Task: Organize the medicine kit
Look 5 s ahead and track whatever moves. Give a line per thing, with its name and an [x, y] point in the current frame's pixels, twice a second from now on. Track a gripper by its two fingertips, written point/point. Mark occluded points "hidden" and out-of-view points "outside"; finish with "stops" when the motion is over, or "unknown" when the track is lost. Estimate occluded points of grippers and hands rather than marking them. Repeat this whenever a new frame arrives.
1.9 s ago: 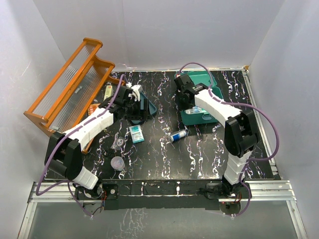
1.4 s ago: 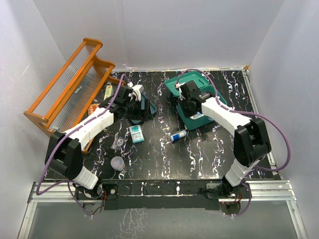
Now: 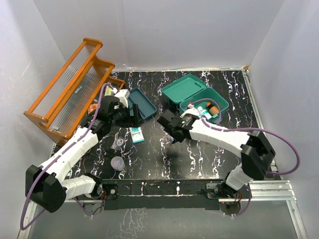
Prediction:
blue and white bandage roll: [178, 136] [177, 138] [174, 135] [169, 127] [184, 113] [203, 101] [202, 103] stops
robot's left gripper: [132, 121]/[144, 121] [127, 121]/[140, 121] [126, 121]/[139, 122] [125, 121]/[138, 121] [127, 120]/[140, 119] [131, 114]/[144, 113] [132, 108]/[146, 109] stops
robot's right gripper: [170, 130]/[176, 135] [174, 130]/[180, 135] [178, 135]/[180, 137] [168, 123]/[170, 124] [195, 97]/[197, 98] [209, 95]/[210, 96] [204, 100]/[205, 101] [202, 100]/[204, 101] [202, 103]/[203, 104] [203, 100]/[207, 103] [204, 92]/[209, 96]

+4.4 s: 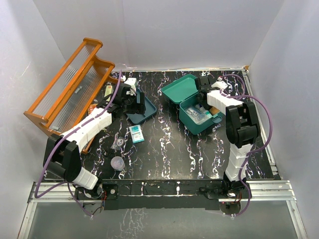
teal and white packet: [137, 133] [137, 133] [137, 133] [137, 133] [137, 133] [135, 131] [133, 129] [134, 123] [136, 117] stops
robot's left gripper: [132, 107]/[145, 108] [132, 107]/[145, 108] [127, 113]/[139, 112] [131, 129]/[137, 127] [131, 133]/[137, 132] [132, 134]/[134, 134] [130, 133]/[130, 133] [130, 111]/[130, 111] [131, 112]/[131, 112] [133, 115]/[133, 115] [131, 113]/[136, 110]
robot's right gripper: [203, 101]/[206, 104] [204, 95]/[209, 99] [198, 83]/[204, 87] [183, 88]/[189, 90] [181, 89]/[187, 91] [181, 91]/[186, 93] [181, 91]/[187, 93] [182, 90]/[188, 92] [183, 90]/[189, 91] [182, 90]/[188, 92] [181, 91]/[187, 92]

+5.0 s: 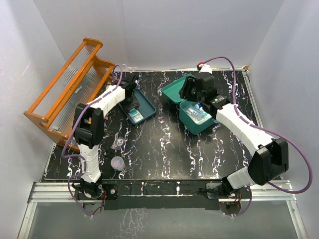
teal and white packet: [135, 115] [135, 115] [135, 115] [135, 115] [136, 117] [143, 122] [147, 124] stops
dark blue divided tray: [137, 107] [137, 107] [137, 107] [136, 107] [137, 108] [145, 114] [148, 115] stops
small tape roll in clear bag: [119, 143] [119, 143] [119, 143] [119, 143] [119, 143] [119, 143] [119, 143] [119, 142] [121, 136] [127, 120] [137, 109]
robot's left gripper: [131, 112]/[135, 110] [124, 116]/[130, 114] [116, 135]/[125, 131] [114, 142]/[124, 137] [113, 143]/[123, 139] [116, 144]/[124, 141] [117, 143]/[122, 141] [118, 141]/[120, 140] [120, 140]/[120, 140] [128, 112]/[128, 112] [136, 110]/[136, 110]
robot's right gripper: [181, 91]/[187, 92] [173, 95]/[180, 96] [151, 111]/[158, 109] [137, 113]/[142, 111] [142, 117]/[146, 116] [153, 124]/[156, 122] [154, 119]/[157, 117] [153, 111]/[157, 110] [154, 110]/[157, 110] [160, 100]/[163, 100] [168, 99]/[172, 99]

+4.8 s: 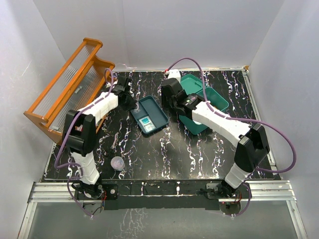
robot's left gripper: [134, 108]/[135, 108] [137, 112]/[137, 112] [136, 111]/[139, 109] [137, 108]/[139, 107] [140, 112]/[142, 111] [138, 106]/[142, 105] [137, 114]/[140, 113] [138, 115]/[140, 115] [137, 115]/[139, 114] [136, 111]/[139, 110] [126, 112]/[134, 109]
robot's right gripper: [164, 99]/[168, 99] [171, 99]/[175, 98] stops

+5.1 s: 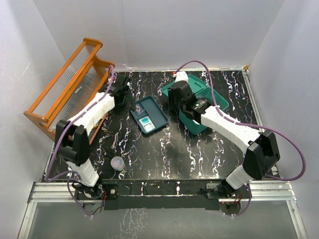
black-handled scissors: [108, 150] [108, 150] [108, 150] [109, 149] [113, 147] [118, 141] [120, 141] [121, 142] [122, 142] [123, 139] [130, 133]
robot's left gripper: [123, 114]/[133, 111] [109, 147]/[121, 141] [109, 150]/[118, 145] [109, 149]/[118, 144] [113, 149]/[116, 147] [118, 142]/[121, 141] [118, 142]/[123, 139] [119, 142]/[124, 141] [120, 142]/[123, 141] [121, 137]/[124, 136] [140, 114]/[141, 113]

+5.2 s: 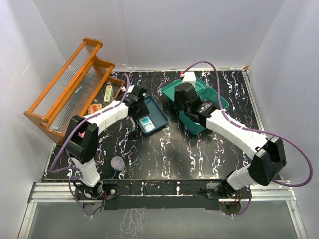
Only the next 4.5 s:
robot's left gripper: [142, 116]/[146, 114] [130, 128]/[138, 127] [132, 132]/[138, 131] [132, 128]/[137, 128] [132, 128]/[138, 128] [133, 129]/[137, 128] [133, 131]/[135, 131] [130, 133]/[133, 132] [133, 121]/[134, 121] [121, 119]/[124, 117]
robot's right gripper: [178, 100]/[182, 99] [177, 101]/[181, 101] [177, 101]/[181, 101] [177, 101]/[181, 101] [177, 101]/[181, 101] [177, 101]/[181, 101] [177, 101]/[181, 101] [177, 101]/[181, 101] [177, 101]/[182, 100] [152, 108]/[157, 105]

